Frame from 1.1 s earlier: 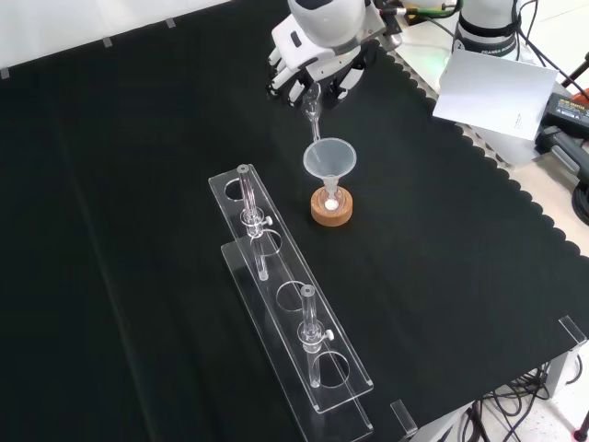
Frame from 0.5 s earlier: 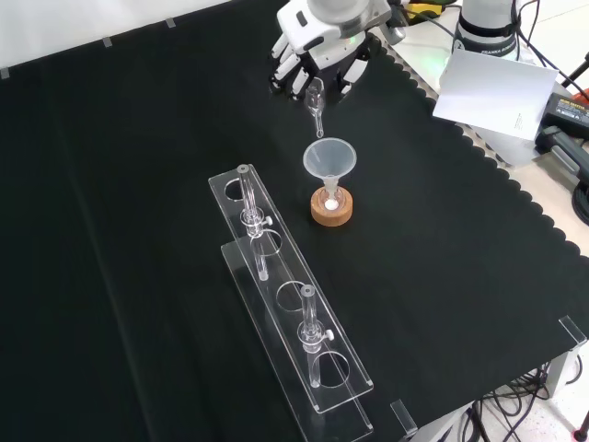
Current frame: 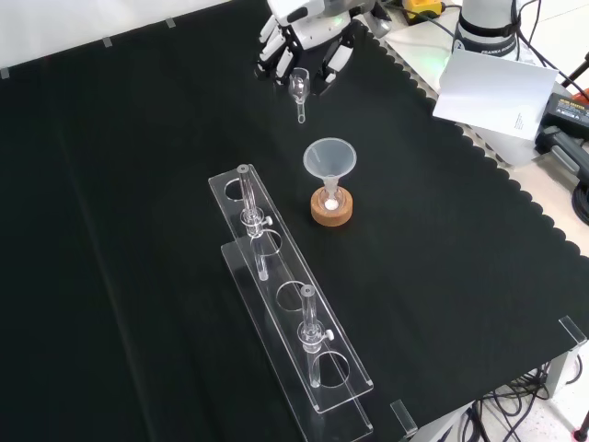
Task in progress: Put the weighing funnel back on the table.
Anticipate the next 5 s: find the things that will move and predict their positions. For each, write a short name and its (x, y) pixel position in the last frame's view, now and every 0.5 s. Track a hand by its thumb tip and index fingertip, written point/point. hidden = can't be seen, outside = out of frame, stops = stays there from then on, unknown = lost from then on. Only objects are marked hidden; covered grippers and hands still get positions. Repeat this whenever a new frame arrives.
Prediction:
clear glass weighing funnel: (299, 91) (284, 98) (269, 108) (251, 127) (233, 151) (226, 170) (224, 181) (222, 189) (221, 191) (220, 194) (219, 197)
white five-fingered robot hand: (317, 91)/(281, 90) (302, 98)/(266, 97) (287, 108)/(252, 106) (269, 127)/(233, 125) (252, 150)/(216, 151) (244, 168)/(209, 171) (241, 177)/(208, 183) (238, 184)/(205, 191) (237, 187)/(205, 193) (236, 190)/(204, 196) (236, 193)/(204, 200)

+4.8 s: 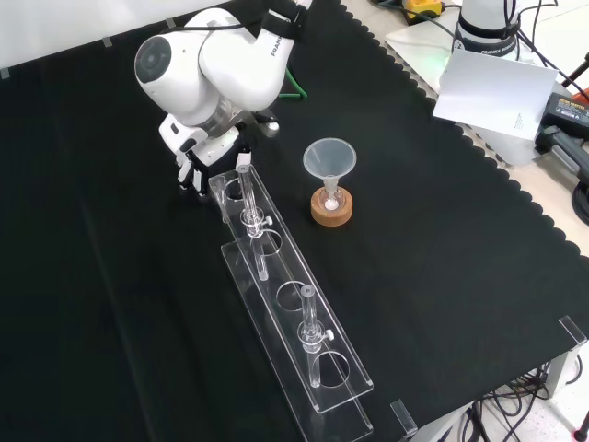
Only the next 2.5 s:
white five-fingered robot hand: (236, 192)/(203, 198) (236, 195)/(204, 203) (237, 195)/(204, 203) (240, 189)/(197, 202) (247, 179)/(197, 192) (249, 159)/(198, 166)

